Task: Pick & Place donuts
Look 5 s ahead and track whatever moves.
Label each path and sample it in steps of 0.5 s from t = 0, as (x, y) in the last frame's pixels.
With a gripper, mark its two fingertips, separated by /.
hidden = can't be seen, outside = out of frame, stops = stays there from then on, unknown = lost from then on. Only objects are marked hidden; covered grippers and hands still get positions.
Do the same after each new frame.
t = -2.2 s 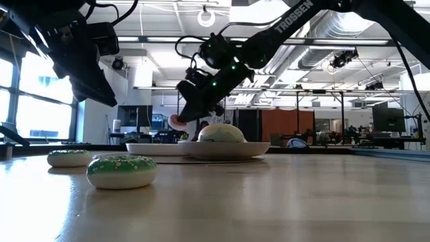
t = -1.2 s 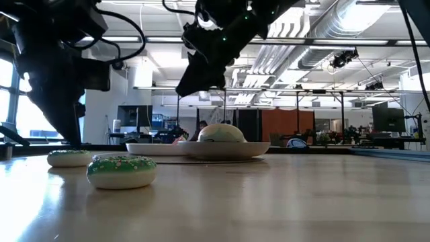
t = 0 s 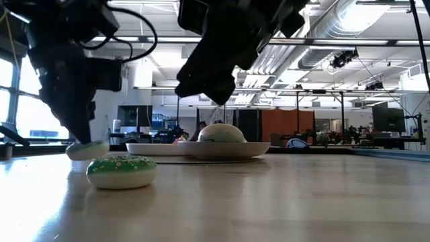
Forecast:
green sprinkled donut: (87, 150) (119, 136) (147, 124) hidden hidden hidden hidden hidden hidden hidden hidden
green sprinkled donut: (122, 172) (122, 172) (122, 172) (122, 172) (118, 173) (105, 158) (126, 86) (178, 104) (173, 122) (179, 145) (178, 145)
robot's left gripper: (87, 146)/(86, 146) (129, 104)/(129, 104) (144, 116)/(144, 116) (149, 135)/(151, 136) (157, 110)/(159, 109) (156, 59)/(156, 55) (120, 15)/(119, 10) outside (107, 2)/outside (106, 6)/(105, 1) outside
robot's right gripper: (180, 79)/(178, 91) (162, 74)/(163, 85) (155, 73)/(158, 82) (151, 98)/(154, 106) (136, 142)/(143, 148) (121, 169)/(124, 173) (134, 70)/(134, 71) (184, 102)/(184, 102) (177, 121)/(177, 122) (172, 117)/(175, 118) (207, 54)/(209, 57)

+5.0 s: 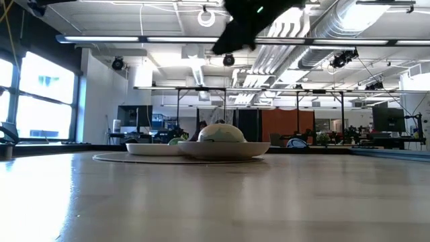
robot's left gripper: outside (94, 14)/(92, 9) (116, 49)/(115, 45) (119, 62)/(118, 57) (120, 72)/(119, 68) stops
robot's right gripper: (207, 54)/(209, 57) (266, 43)/(266, 45) (311, 39)/(310, 42) (327, 50)/(325, 53) (328, 63)/(326, 66) (328, 68)/(326, 71) (327, 70)/(325, 73) stops

